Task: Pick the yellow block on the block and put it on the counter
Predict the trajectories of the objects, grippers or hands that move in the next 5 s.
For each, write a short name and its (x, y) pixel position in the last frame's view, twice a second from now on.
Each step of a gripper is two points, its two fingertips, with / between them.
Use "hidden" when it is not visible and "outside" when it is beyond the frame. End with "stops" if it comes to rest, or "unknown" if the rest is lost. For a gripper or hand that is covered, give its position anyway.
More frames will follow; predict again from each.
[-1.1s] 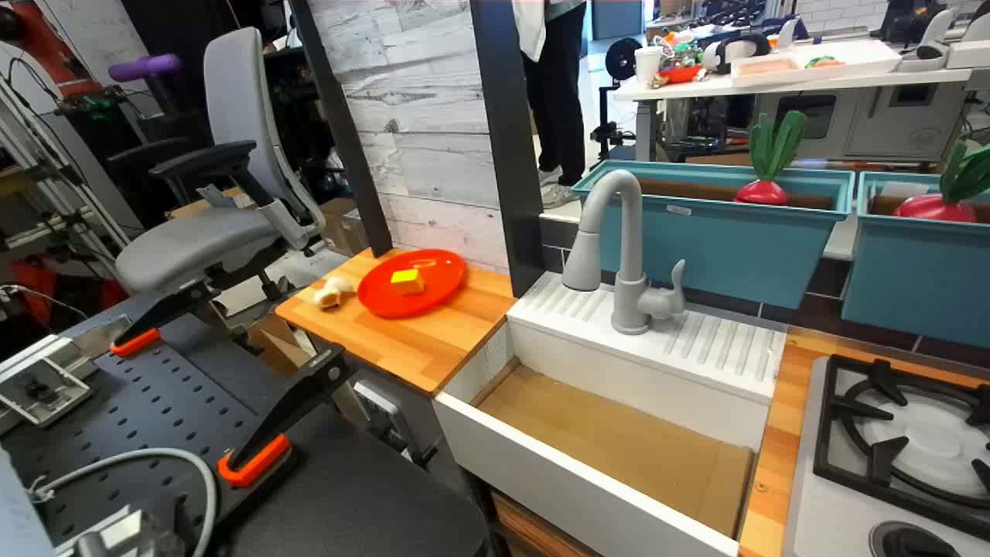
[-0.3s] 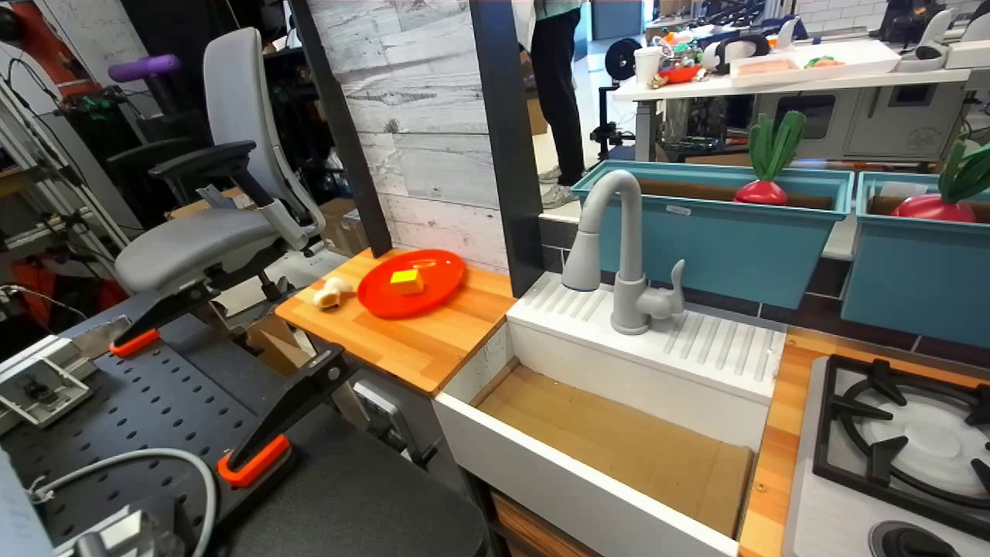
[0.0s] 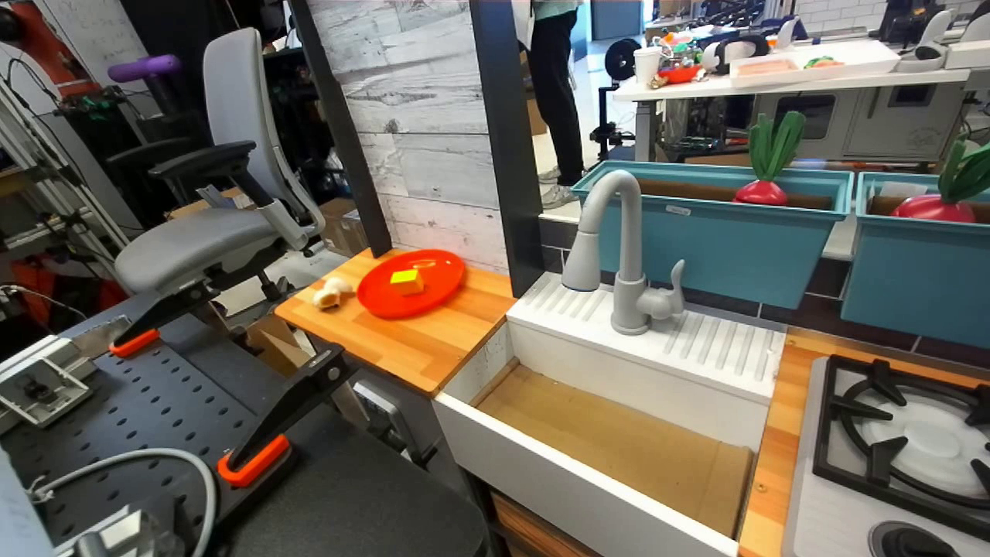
gripper: outside outside outside outside (175, 15)/(87, 12) (300, 72)/(231, 69) (366, 178)/(313, 175) (408, 233)/(362, 226) (410, 239)/(365, 232) (406, 264)/(364, 255) (426, 266)/(382, 267)

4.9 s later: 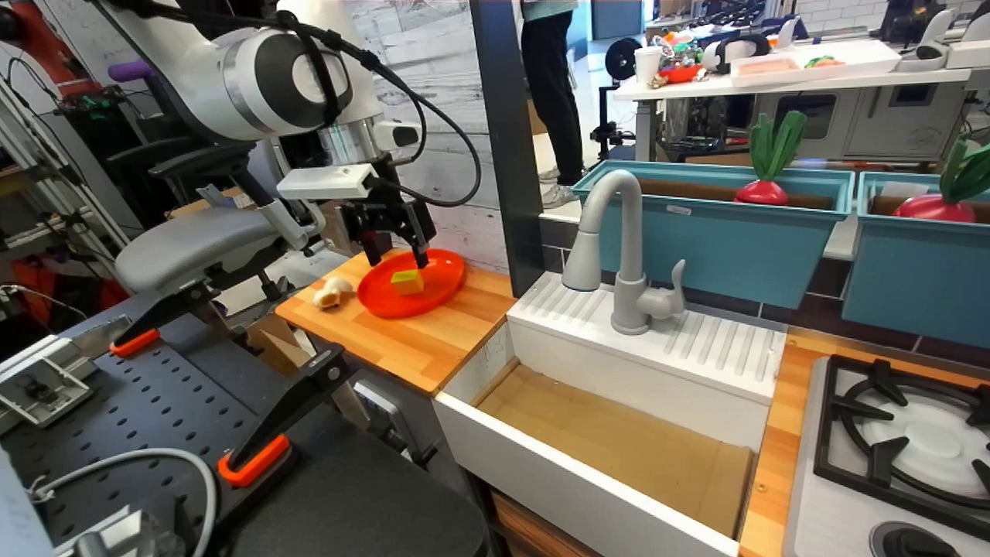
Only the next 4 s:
yellow block: (407, 282) (407, 282) (410, 283) (404, 280) (393, 297) (409, 320) (421, 315) (424, 316) (428, 322)
gripper: (423, 266)/(379, 264) (433, 270)/(389, 273) (430, 278)/(409, 279) (422, 275)/(401, 276) (412, 292)/(390, 291) (430, 316)/(407, 312) (446, 312)/(423, 306) (445, 313)/(423, 308) (451, 320)/(427, 313)

